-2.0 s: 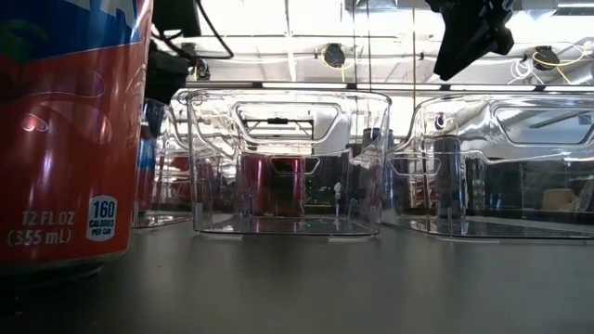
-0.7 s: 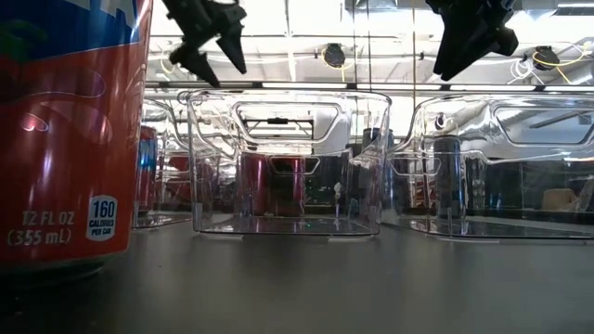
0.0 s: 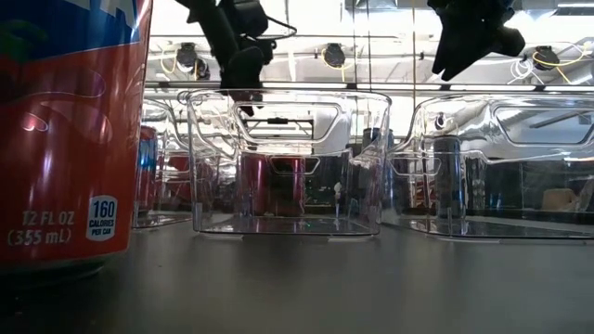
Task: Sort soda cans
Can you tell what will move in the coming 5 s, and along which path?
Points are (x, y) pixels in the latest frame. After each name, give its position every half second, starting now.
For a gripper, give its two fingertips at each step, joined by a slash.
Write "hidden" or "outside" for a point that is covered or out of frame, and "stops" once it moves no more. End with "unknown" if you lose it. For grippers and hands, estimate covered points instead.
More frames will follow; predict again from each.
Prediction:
robot's left gripper: (252, 113)/(261, 105) (251, 137)/(252, 128) (253, 154)/(254, 146) (251, 156)/(253, 151) (250, 156)/(253, 151) (254, 155)/(257, 151) (253, 155)/(257, 152) stops

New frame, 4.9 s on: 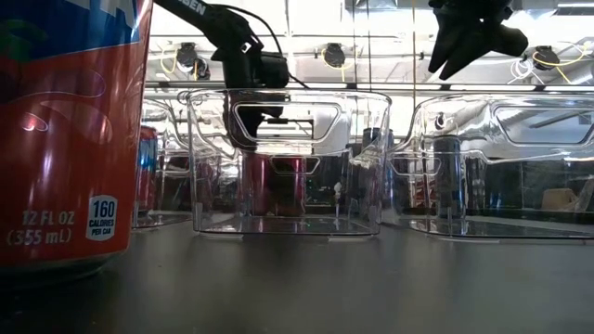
red soda can: (254, 183) (254, 183) (254, 183) (254, 183) (247, 180) (233, 158) (213, 110) (203, 86) (198, 110) (193, 144) (191, 166)
robot's left gripper: (247, 158)/(252, 154) (252, 159)/(258, 154) (257, 160)/(264, 157) (252, 165)/(258, 163) (250, 165)/(257, 164) (230, 145)/(238, 145) (203, 101)/(225, 94) (192, 67)/(222, 54) (172, 98)/(207, 95) (176, 150)/(214, 149) (178, 152)/(215, 151)
robot's right gripper: (428, 74)/(437, 80) (428, 73)/(437, 80) (428, 73)/(437, 80) (428, 74)/(437, 80) (428, 73)/(438, 80) (428, 74)/(437, 80) (431, 74)/(438, 80) (439, 78)/(444, 83) stops

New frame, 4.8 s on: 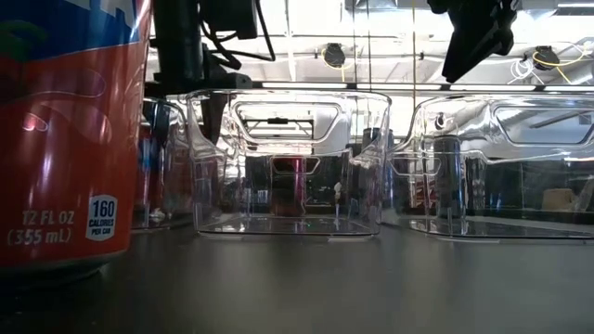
robot's left gripper: (177, 151)/(215, 151) (179, 151)/(216, 150) (181, 151)/(217, 151) (182, 151)/(218, 151) (180, 150)/(217, 151) (174, 153)/(214, 151) (174, 99)/(206, 96) (201, 34)/(205, 21) (169, 43)/(159, 20) (158, 73)/(145, 48) (149, 80)/(133, 51)
robot's right gripper: (441, 78)/(445, 83) (441, 78)/(445, 83) (437, 76)/(441, 81) (434, 74)/(439, 80) (429, 70)/(433, 76) (428, 69)/(433, 76) (421, 65)/(426, 72) (329, 46)/(336, 56) (277, 67)/(285, 75) (282, 100)/(289, 104) (279, 127)/(296, 134)

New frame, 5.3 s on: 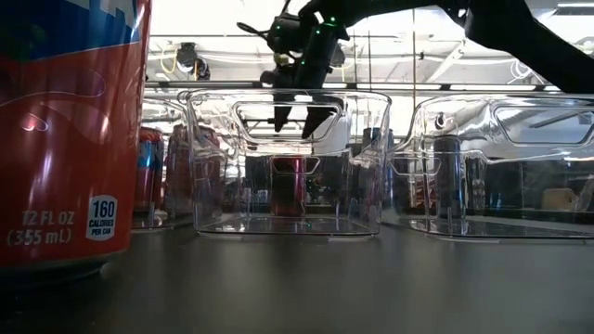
dark cherry-red soda can: (289, 185) (289, 185) (289, 185) (289, 185) (289, 185) (290, 185) (293, 175) (295, 128) (288, 89) (272, 108) (265, 138)
robot's right gripper: (277, 130)/(302, 138) (279, 132)/(306, 137) (278, 131)/(305, 137) (271, 128)/(302, 136) (268, 146)/(300, 153) (271, 169)/(304, 175) (277, 171)/(303, 176) (280, 118)/(305, 129) (276, 53)/(302, 72) (252, 84)/(283, 102) (240, 141)/(274, 152)

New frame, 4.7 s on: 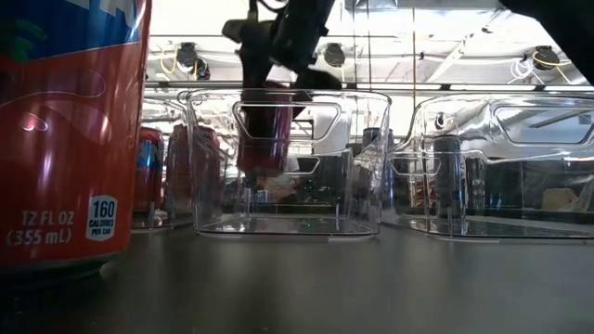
dark cherry-red soda can: (265, 129) (265, 144) (265, 159) (265, 171) stops
robot's left gripper: (149, 79)/(131, 48) (149, 79)/(131, 48) (149, 79)/(131, 48) (149, 79)/(131, 48) (149, 79)/(131, 48) (149, 79)/(131, 48) (149, 79)/(132, 48) (149, 79)/(131, 48) (149, 79)/(132, 48) (147, 81)/(134, 46) (155, 79)/(148, 46)
robot's right gripper: (246, 109)/(278, 124) (239, 151)/(273, 161) (237, 151)/(276, 161) (237, 151)/(277, 161) (237, 151)/(277, 161) (237, 151)/(278, 161) (240, 122)/(279, 138) (272, 49)/(303, 74) (256, 25)/(286, 56) (253, 23)/(286, 56) (321, 72)/(355, 84)

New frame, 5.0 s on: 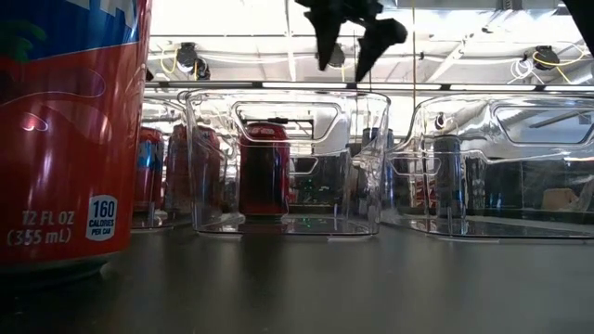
slim silver and blue can: (378, 171) (378, 171) (378, 171) (378, 171) (378, 171) (379, 171) (383, 170) (391, 144) (401, 102) (412, 59) (411, 115)
robot's left gripper: (155, 79)/(148, 46) (171, 92)/(169, 58) (192, 86)/(196, 52) (191, 85)/(196, 50) (195, 81)/(202, 44) (195, 81)/(201, 45) (195, 81)/(201, 45) (195, 81)/(201, 45) stops
robot's right gripper: (321, 72)/(355, 84) (351, 82)/(379, 85) (363, 101)/(386, 102) (360, 97)/(384, 109) (363, 131)/(388, 137) (356, 153)/(382, 157) (369, 159)/(387, 161) (374, 122)/(393, 128) (388, 46)/(408, 64) (399, 35)/(428, 57) (394, 99)/(429, 109)

